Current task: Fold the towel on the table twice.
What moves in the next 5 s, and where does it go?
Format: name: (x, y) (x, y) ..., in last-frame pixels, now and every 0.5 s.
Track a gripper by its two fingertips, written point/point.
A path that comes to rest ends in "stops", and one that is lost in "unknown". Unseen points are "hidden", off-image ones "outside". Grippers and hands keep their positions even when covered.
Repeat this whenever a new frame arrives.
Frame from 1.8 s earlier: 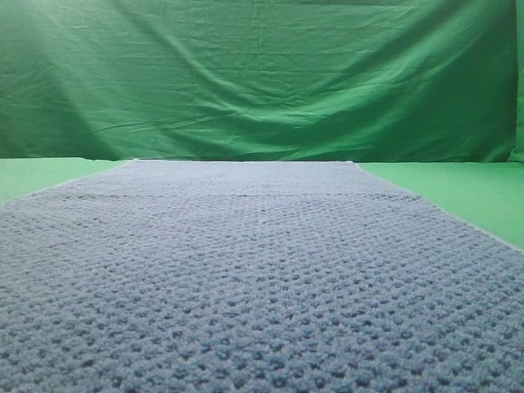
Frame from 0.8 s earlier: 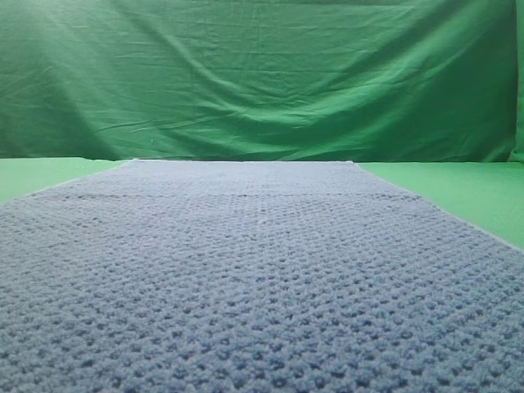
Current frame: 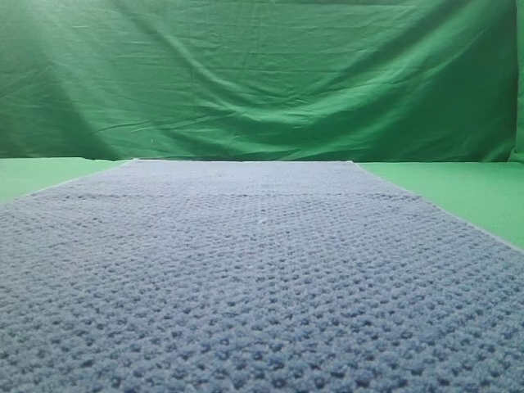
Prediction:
left gripper: outside outside outside outside outside (8, 100)/(22, 97) (20, 149)/(43, 146) (0, 170)/(67, 165) (0, 198)/(65, 194) (12, 199)/(60, 197) (38, 179)/(49, 179)
right gripper: outside outside outside outside outside (472, 81)/(487, 84) (418, 141)/(447, 146) (366, 169)/(445, 179) (359, 189)/(430, 196) (367, 194)/(410, 195) (384, 181)/(394, 182)

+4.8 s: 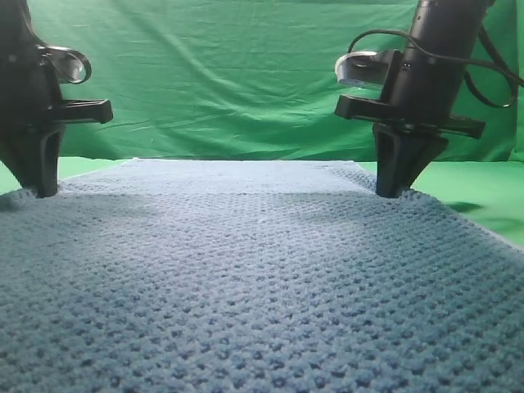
blue knitted towel: (257, 274) (255, 258) (240, 126) (250, 82) (254, 82) (257, 82) (254, 85) (254, 90) (257, 100) (260, 115) (265, 151)
left gripper: (36, 196)/(47, 196) (43, 146)/(52, 147) outside outside outside outside outside outside outside outside (58, 81)/(68, 76)
right gripper: (383, 196)/(394, 196) (385, 153)/(394, 154) outside outside outside outside outside outside outside outside (458, 55)/(468, 62)

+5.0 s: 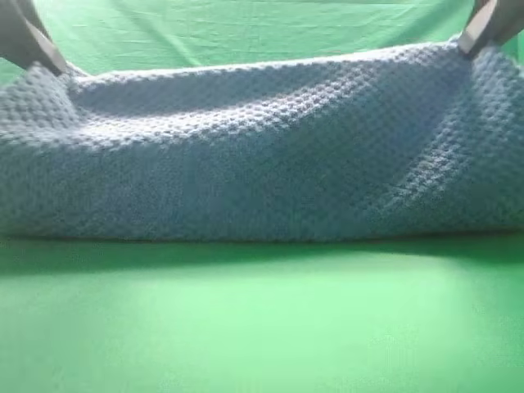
blue knitted towel: (265, 149) (267, 177) (265, 184) (263, 190) (262, 195) stops
left gripper: (54, 76)/(65, 71) (97, 136)/(106, 131) (91, 117)/(115, 106) (83, 92)/(123, 75) (77, 74)/(129, 51) outside outside outside outside outside outside
right gripper: (461, 50)/(471, 56) (429, 117)/(437, 122) (418, 84)/(445, 91) (409, 46)/(454, 54) (402, 16)/(462, 26) outside outside outside outside outside outside

